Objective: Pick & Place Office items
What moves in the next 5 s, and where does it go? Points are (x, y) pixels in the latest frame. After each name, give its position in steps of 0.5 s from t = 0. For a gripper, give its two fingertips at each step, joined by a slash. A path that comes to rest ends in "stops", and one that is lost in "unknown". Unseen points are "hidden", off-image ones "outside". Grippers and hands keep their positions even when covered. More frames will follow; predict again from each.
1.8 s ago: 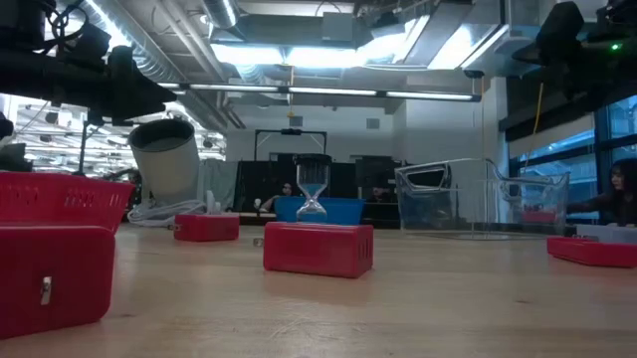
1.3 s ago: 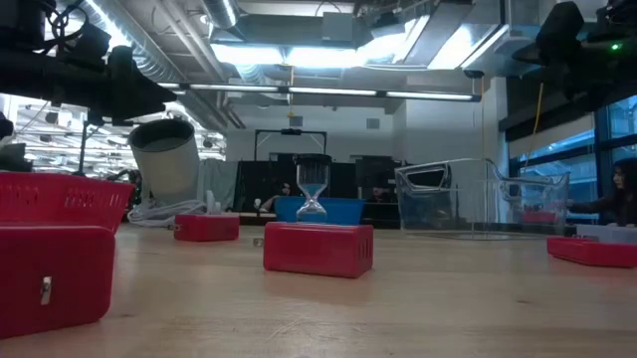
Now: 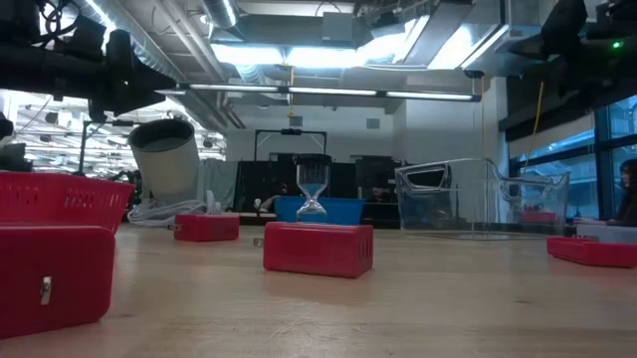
translucent grey box: (610, 236) (610, 236) (610, 236) (610, 236) (610, 236) (613, 235) (617, 234) (594, 215) (530, 169) (480, 144) (482, 195)
robot's left gripper: (167, 98)/(176, 85) (168, 100)/(177, 86) (165, 108)/(176, 96) stops
robot's right gripper: (507, 41)/(518, 62) (491, 48)/(501, 71) (528, 75)/(534, 112) (592, 146)/(588, 168) (618, 204)/(588, 202) outside/(591, 225) outside/(605, 231) outside/(615, 207) (488, 78)/(484, 84) (468, 144)/(480, 144) (471, 192)/(483, 191)

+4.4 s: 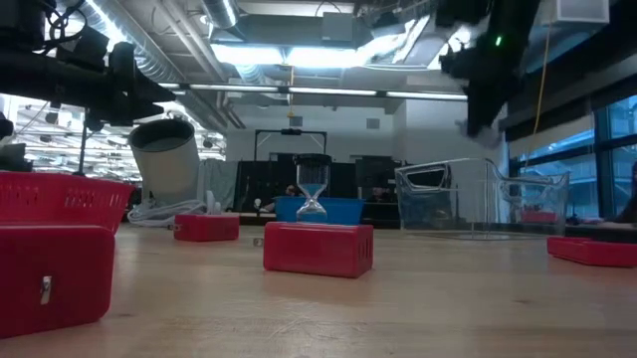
translucent grey box: (480, 132) (482, 191) (482, 214) (472, 227) stops
red metal box: (318, 250) (318, 250) (318, 250) (318, 250) (318, 250) (318, 250) (318, 250) (318, 250) (318, 250) (317, 250) (320, 225)
robot's left gripper: (165, 111)/(176, 99) (165, 111)/(176, 99) (165, 111)/(176, 99) (165, 111)/(176, 99) (165, 111)/(176, 99) (176, 102)/(180, 85) (178, 71)/(170, 47) (178, 88)/(170, 65) (176, 100)/(167, 76) stops
robot's right gripper: (472, 132)/(482, 131) (469, 187)/(482, 186) (471, 207)/(485, 205) (459, 204)/(477, 202) (443, 115)/(456, 130) (450, 39)/(433, 72) (345, 76)/(344, 115) (313, 168)/(315, 185) (283, 195)/(309, 219) (275, 245)/(298, 241) (279, 209)/(297, 226)

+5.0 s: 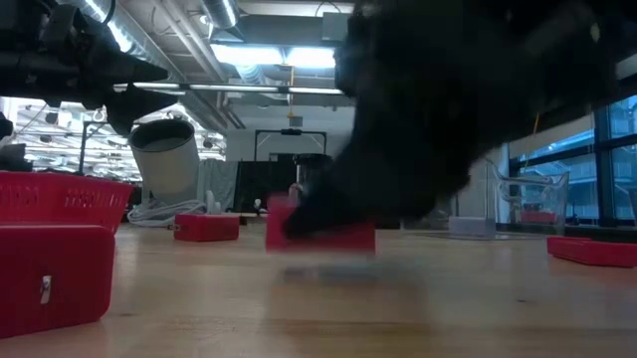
red metal box: (320, 225) (390, 24) (490, 96) (520, 154) (518, 179) (508, 201) (496, 218) (489, 228) stops
robot's left gripper: (176, 100)/(167, 77) (176, 101)/(168, 77) (176, 101)/(168, 77) (176, 101)/(168, 77) (176, 101)/(168, 77) (176, 101)/(168, 77) (176, 101)/(167, 77) (176, 101)/(167, 77) (174, 72)/(157, 42) (193, 80)/(173, 47) (160, 43)/outside
robot's right gripper: (279, 209)/(297, 226) (360, 12)/(374, 45) (468, 102)/(491, 105) (508, 165)/(534, 162) (499, 183)/(524, 181) (487, 204)/(512, 204) (479, 202)/(506, 202) (461, 191)/(490, 194) (400, 69)/(420, 87) (398, 1)/(414, 34) (401, 7)/(415, 42)

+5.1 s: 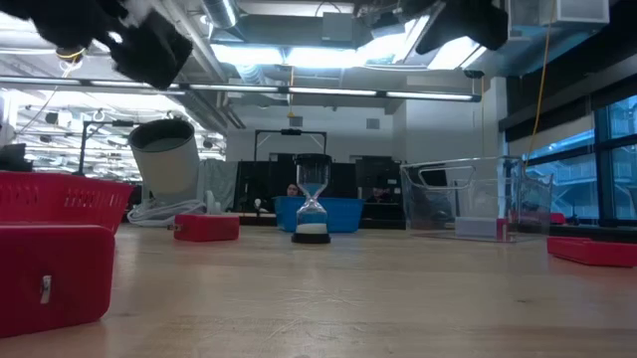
red metal box: (206, 228) (206, 228) (206, 228) (207, 222) (225, 161) (254, 42) hidden hidden hidden hidden hidden
robot's left gripper: (174, 75)/(109, 36) (207, 183)/(216, 177) (206, 212)/(221, 219) (197, 231)/(208, 237) (213, 182)/(219, 174) outside outside outside outside outside outside
robot's right gripper: (400, 12)/(415, 46) (399, 22)/(414, 56) (400, 23)/(413, 55) (400, 23)/(413, 55) (399, 20)/(408, 51) outside outside outside outside outside outside

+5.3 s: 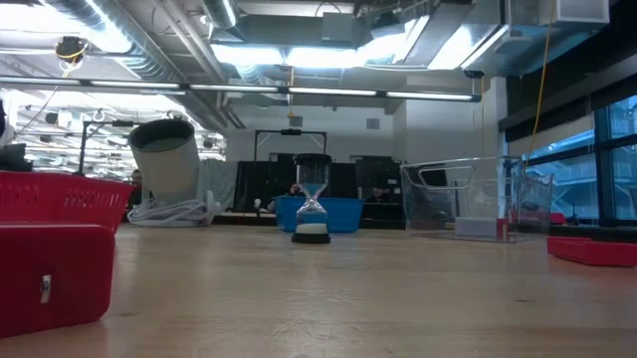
red metal box: hidden hidden (432, 86) (474, 161) (482, 198) (485, 212) stops
robot's left gripper: outside outside outside outside outside outside (211, 63)/(175, 4) (177, 88)/(94, 46) (114, 130)/outside (66, 130)/outside (96, 271)/outside
robot's right gripper: outside outside (452, 89)/(462, 92) (465, 158)/(475, 154) (469, 184)/(480, 178) (464, 173)/(480, 166) (416, 80)/(429, 90) (393, 25)/(404, 54) (362, 33)/(384, 77) (357, 33)/(385, 79) (354, 31)/(384, 78)

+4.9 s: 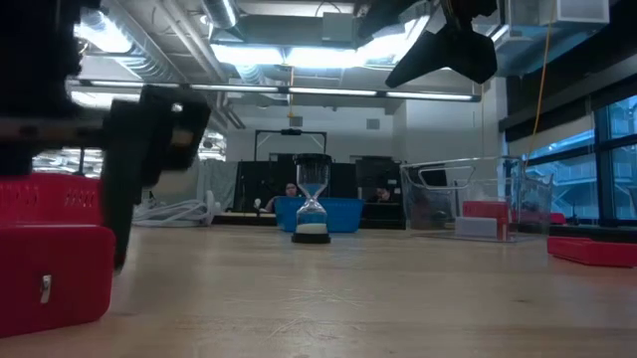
red metal box: (50, 280) (30, 281) (184, 44) hidden hidden hidden hidden hidden (433, 62) (476, 165) (472, 187)
robot's left gripper: (109, 259)/outside (53, 250)/outside (213, 52)/(146, 35) outside outside outside outside outside (304, 2)/outside outside outside
robot's right gripper: (355, 32)/(385, 78) (354, 30)/(383, 77) (352, 9)/(374, 59) outside outside outside outside outside (430, 58)/(436, 59) (470, 160)/(480, 159) (464, 178)/(477, 178)

